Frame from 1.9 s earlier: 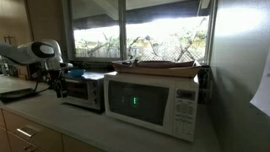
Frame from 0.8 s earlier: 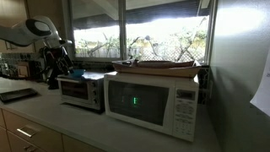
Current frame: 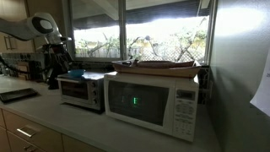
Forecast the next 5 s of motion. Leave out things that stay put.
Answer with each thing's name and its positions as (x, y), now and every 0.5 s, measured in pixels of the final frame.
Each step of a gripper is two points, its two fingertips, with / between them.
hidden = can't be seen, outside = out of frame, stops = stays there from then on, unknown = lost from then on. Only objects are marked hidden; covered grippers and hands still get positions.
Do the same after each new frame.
blue bowl: (76, 73) (76, 73) (76, 73) (76, 73) (76, 73) (79, 71) (81, 69) (82, 67) (84, 65) (84, 65) (86, 65)
gripper: (72, 68)/(66, 69) (75, 71)/(69, 70) (72, 68)/(67, 67) (71, 69)/(64, 69) (74, 72)/(70, 73) (76, 71)/(76, 71) (79, 66)/(78, 66) (78, 65)/(78, 65) (81, 61)/(81, 60) (83, 59)/(83, 59) (85, 61)/(85, 60)

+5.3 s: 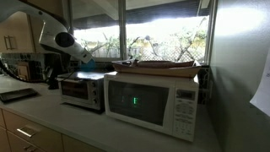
blue bowl: (87, 65) (88, 67) (89, 68) (90, 69) (90, 71) (90, 71) (91, 72) (90, 73) (90, 73) stops
gripper: (87, 58)/(87, 58) (88, 59)/(88, 59) (89, 63)/(89, 63) (91, 64)/(91, 64) (90, 68)/(91, 63) (90, 72)/(91, 60) (91, 73)/(91, 61) (92, 75)/(92, 63) (91, 76)/(93, 66) (88, 78)/(92, 68) (87, 79)/(92, 70)

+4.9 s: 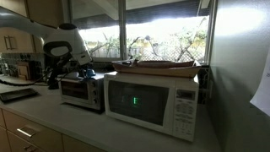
gripper: (87, 79)/(92, 69) (88, 79)/(93, 70) (94, 76)/(97, 69) (98, 77)/(101, 71) (101, 76)/(102, 71) (99, 70)/(101, 63) (84, 70)/(86, 62) (70, 81)/(73, 71) (67, 87)/(70, 77) (69, 90)/(73, 79) (68, 92)/(71, 82)

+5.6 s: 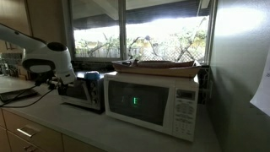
gripper: (65, 95)/(70, 85) (64, 97)/(71, 87) (57, 99)/(65, 88) (65, 94)/(72, 83) (70, 90)/(75, 79) (69, 93)/(74, 82) (62, 96)/(68, 85) (62, 98)/(69, 87) (60, 97)/(70, 87) (57, 98)/(68, 88) (56, 99)/(67, 89)

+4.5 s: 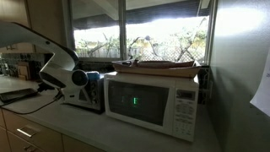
toaster oven door: (70, 93) (68, 94) (67, 96) (65, 98) (63, 101) (61, 104) (61, 108) stops
gripper: (57, 98)/(68, 88) (56, 99)/(67, 89) (55, 102)/(65, 91) (53, 108)/(63, 97) (47, 115)/(58, 104) (41, 119)/(55, 109) (48, 111)/(60, 100) (57, 92)/(65, 80) (64, 87)/(69, 74) (70, 87)/(75, 74) (77, 83)/(80, 71)

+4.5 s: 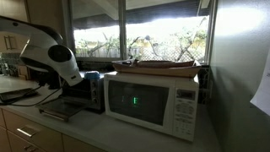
gripper: (70, 87)/(74, 74) (77, 84)/(80, 72) (80, 80)/(82, 68) (83, 79)/(85, 71) (84, 82)/(87, 70) (85, 81)/(88, 70) (86, 80)/(88, 73) (86, 78)/(87, 71) (81, 75)/(82, 68) (82, 79)/(84, 69) (85, 83)/(87, 71)

